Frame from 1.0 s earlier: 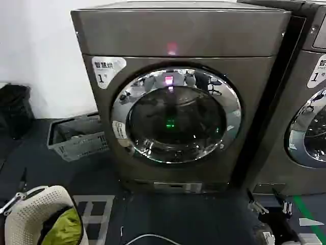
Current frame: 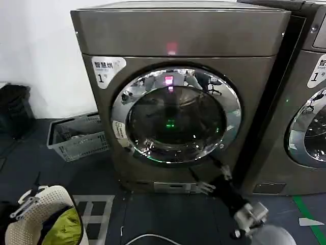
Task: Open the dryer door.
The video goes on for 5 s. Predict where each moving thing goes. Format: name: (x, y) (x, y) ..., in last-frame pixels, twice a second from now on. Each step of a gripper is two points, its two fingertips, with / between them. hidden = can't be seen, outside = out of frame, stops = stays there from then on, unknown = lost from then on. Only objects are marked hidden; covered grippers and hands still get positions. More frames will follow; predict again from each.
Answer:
round chrome-rimmed dryer door: (176, 116) (176, 116) (176, 116) (176, 116) (176, 116) (176, 117) (175, 122) (175, 136) (185, 154) (197, 164) (213, 169)
robot's left gripper: (4, 170)/(42, 176) (0, 175)/(39, 181) outside/(38, 182) outside/(37, 183) outside/(36, 184) outside/(35, 184) outside/(36, 182) (9, 159)/(41, 165) (48, 137)/(71, 148) (110, 132)/(125, 147) (156, 136)/(168, 154)
robot's right gripper: (181, 163)/(197, 150) (161, 149)/(176, 135) (143, 139)/(157, 125) (127, 135)/(140, 120) (114, 134)/(127, 120) (107, 139)/(118, 122) (111, 160)/(118, 138) (128, 199)/(127, 170) (156, 235)/(149, 197) (205, 207)/(208, 173) outside

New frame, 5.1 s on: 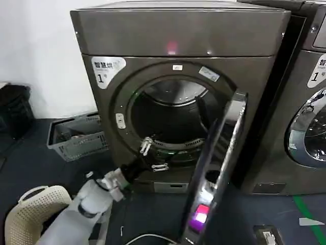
round chrome-rimmed dryer door: (216, 170) (231, 174) (269, 166) (293, 158) (296, 150) (298, 148) (297, 154) stops
robot's left gripper: (162, 137)/(173, 155) (195, 141)/(205, 161) (234, 144)/(241, 166) (268, 141)/(273, 164) (267, 138)/(271, 159) (290, 148)/(294, 173) (238, 155)/(242, 180) (162, 168)/(162, 187) (90, 169)/(81, 183) (57, 187)/(37, 193) (40, 203)/(18, 208)

